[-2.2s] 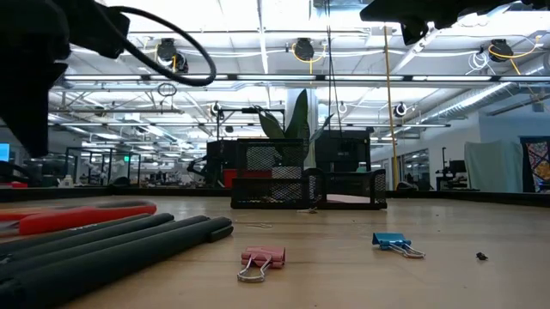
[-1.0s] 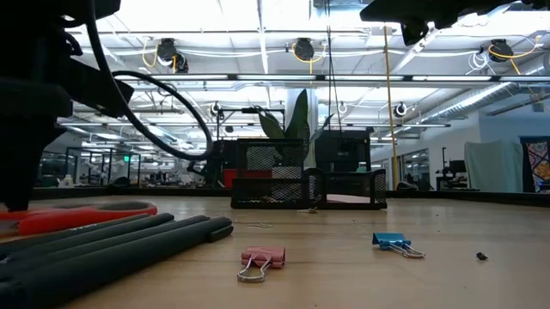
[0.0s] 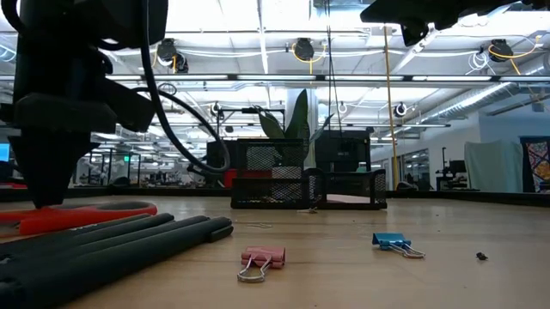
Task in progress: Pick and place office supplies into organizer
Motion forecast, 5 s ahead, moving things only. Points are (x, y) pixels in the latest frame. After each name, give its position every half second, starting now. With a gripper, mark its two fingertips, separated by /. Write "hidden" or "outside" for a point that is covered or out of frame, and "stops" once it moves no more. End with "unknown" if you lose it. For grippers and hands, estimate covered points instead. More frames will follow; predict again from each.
orange pencil: (19, 210) (19, 210) (46, 168) (106, 172) (171, 192) (223, 207) (214, 207) (191, 205) (170, 203) (160, 203) (158, 203)
robot's left gripper: (29, 231)/(29, 237) (44, 227)/(43, 230) (118, 157)/(119, 157) (203, 60)/(203, 59) (200, 88)/(199, 87) (231, 156)/(231, 156) (233, 205)/(234, 205) (183, 217)/(183, 218) (142, 207)/(142, 209) (194, 151)/(195, 151) (198, 171)/(204, 171)
robot's right gripper: (364, 15)/(364, 16) (364, 15)/(364, 16) (364, 15)/(364, 16) (364, 15)/(364, 16) (365, 20)/(365, 21) (363, 26)/(363, 26) (361, 28)/(361, 29) (362, 32)/(362, 32) (362, 34)/(362, 34) (362, 32)/(362, 33) (363, 37)/(363, 37)

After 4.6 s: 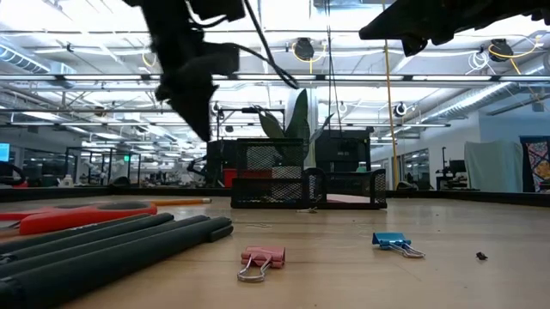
orange pencil: (158, 203) (158, 203) (158, 203) (158, 203) (158, 203) (156, 202) (150, 202) (152, 195) (162, 185) (204, 135) (246, 86)
robot's left gripper: (207, 141)/(208, 141) (197, 179)/(205, 179) (179, 191)/(187, 193) (171, 207)/(180, 209) (168, 215)/(177, 216) (170, 214)/(176, 217) (171, 215)/(171, 216) (178, 206)/(178, 206) (194, 183)/(195, 183) (229, 114)/(229, 114) (269, 35)/(269, 34)

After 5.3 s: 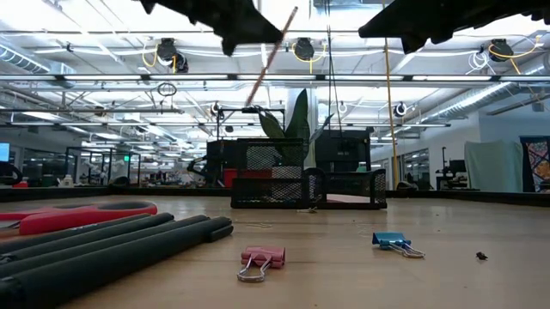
orange pencil: (272, 57) (284, 112) (285, 140) (284, 147) (281, 150) stops
robot's left gripper: (283, 39)/(283, 39) (300, 97)/(300, 97) (299, 130)/(299, 130) (297, 133)/(298, 132) (291, 140)/(292, 140) (291, 140)/(294, 139) (273, 16)/(267, 4) outside outside outside (210, 46)/(207, 39)

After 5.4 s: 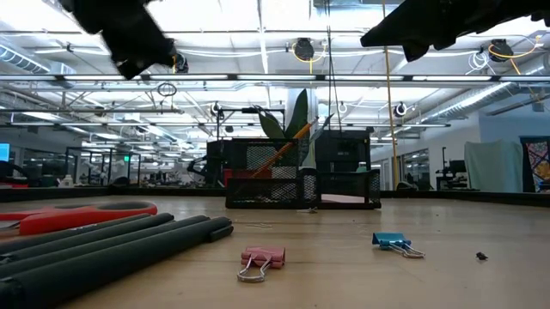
robot's left gripper: (174, 63)/(170, 51) (29, 120)/(7, 101) outside outside outside outside outside (45, 149)/(31, 148) (95, 151)/(87, 152) (74, 166)/(59, 167) (51, 214)/(32, 223)

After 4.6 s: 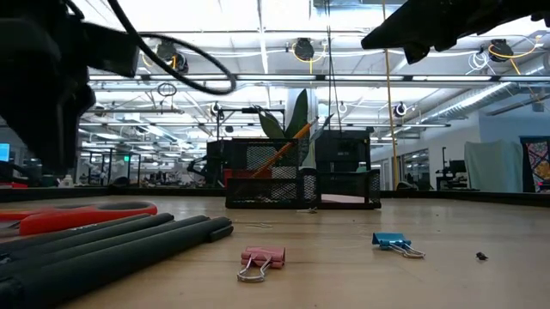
orange pencil: (9, 212) (9, 212) (9, 212) (9, 212) (12, 211) (48, 191) (119, 139) (229, 70) (259, 58) (266, 99) (271, 122)
robot's left gripper: (69, 172)/(54, 173) (52, 216)/(33, 225) (62, 218)/(43, 226) (58, 223)/(53, 224) (71, 219)/(67, 221) (116, 184)/(114, 185) (173, 119)/(172, 118) (254, 37)/(255, 36) (274, 30)/(275, 29) (284, 70)/(285, 69) (289, 102)/(290, 102)

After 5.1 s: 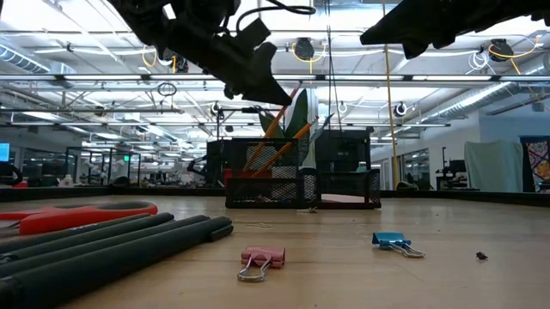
orange pencil: (272, 127) (275, 141) (277, 148) stops
robot's left gripper: (289, 102)/(290, 102) (294, 128)/(295, 128) (290, 138)/(291, 138) (291, 137)/(295, 137) (289, 108)/(293, 108) (251, 77)/(249, 69) (190, 79)/(187, 78) (137, 110)/(137, 110) (71, 44)/(71, 44) (59, 82)/(56, 78) (49, 210)/(53, 206)

